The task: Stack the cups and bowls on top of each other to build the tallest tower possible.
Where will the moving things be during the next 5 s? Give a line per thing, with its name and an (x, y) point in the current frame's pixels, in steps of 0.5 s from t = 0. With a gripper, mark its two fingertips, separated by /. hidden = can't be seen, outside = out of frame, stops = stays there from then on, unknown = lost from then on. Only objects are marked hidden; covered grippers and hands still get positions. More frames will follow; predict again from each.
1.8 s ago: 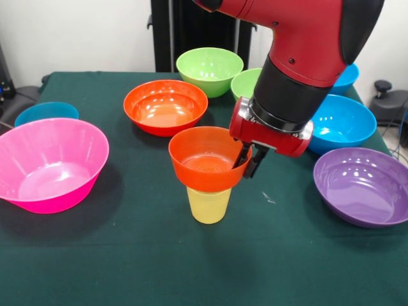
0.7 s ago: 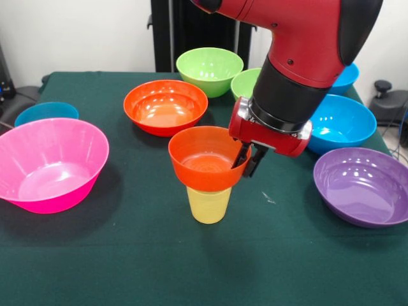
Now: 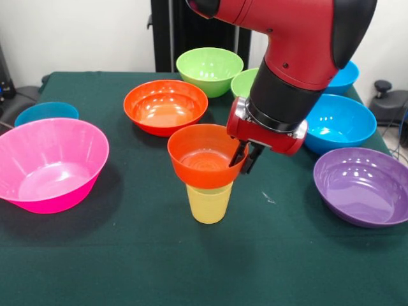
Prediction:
gripper: (239, 173)/(239, 173) (237, 170)/(237, 170) (236, 171)/(236, 171) (235, 176)/(235, 176) (234, 175)/(234, 175) (239, 174)/(239, 174) (236, 174)/(236, 174) (231, 179)/(231, 179) stops

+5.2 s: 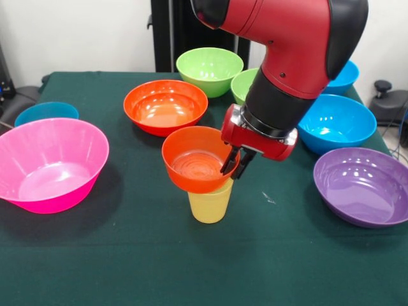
small translucent orange bowl: (201, 159) (201, 159) (202, 157) (206, 155) (209, 154) (210, 154) (205, 153) (204, 152) (205, 152) stops
gripper: (230, 178)/(230, 178) (229, 178)/(229, 178) (231, 177)/(231, 177) (232, 175)/(232, 175) (238, 175)/(238, 175) (236, 175)/(236, 175) (232, 175)/(232, 175) (231, 174)/(231, 174) (231, 173)/(231, 173) (235, 173)/(235, 173) (235, 173)/(235, 173)

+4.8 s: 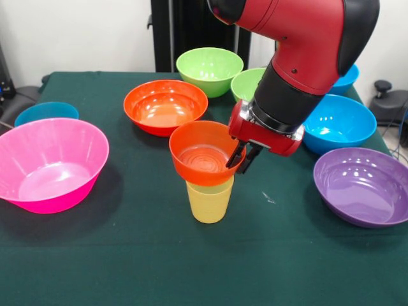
gripper: (235, 173)/(235, 173) (235, 173)/(235, 173) (235, 173)/(235, 173) (235, 173)/(235, 173) (235, 173)/(235, 173) (238, 175)/(238, 175) (242, 177)/(242, 177) stops

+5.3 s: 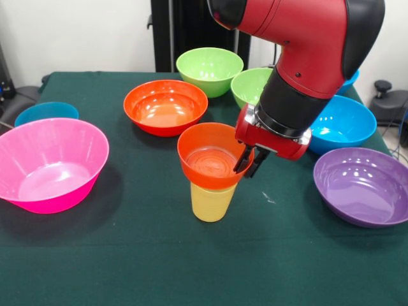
small translucent orange bowl: (215, 156) (208, 156) stops
gripper: (243, 177)/(243, 177) (251, 180)/(235, 174) (255, 182)/(231, 173) (255, 182)/(231, 173) (255, 182)/(231, 173) (256, 178)/(233, 168) (261, 162)/(237, 152) (265, 153)/(239, 143) (265, 153)/(239, 143) (262, 153)/(236, 143) (257, 153)/(232, 142)

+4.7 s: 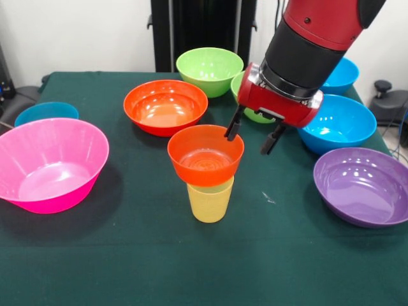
gripper: (260, 153)/(234, 143) (256, 153)/(230, 142) (250, 155)/(225, 144) (247, 155)/(223, 145) (245, 153)/(221, 143) (245, 154)/(221, 144) (244, 153)/(220, 143) (243, 156)/(220, 146) (244, 163)/(222, 153) (249, 164)/(226, 154) (253, 163)/(231, 153)

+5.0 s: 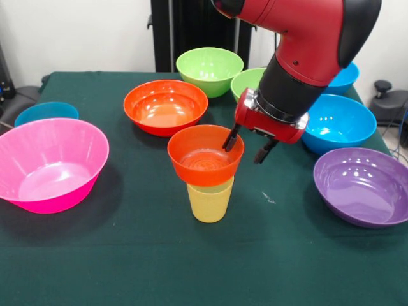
small translucent orange bowl: (206, 156) (206, 156) (206, 156) (207, 154) (211, 147) (221, 158) stops
gripper: (253, 163)/(231, 153) (253, 163)/(231, 153) (253, 163)/(231, 153) (253, 164)/(230, 155) (250, 171)/(229, 162) (248, 172)/(227, 164) (248, 172)/(227, 164) (248, 172)/(227, 164) (247, 176)/(226, 167) (244, 181)/(223, 172) (242, 186)/(222, 178)

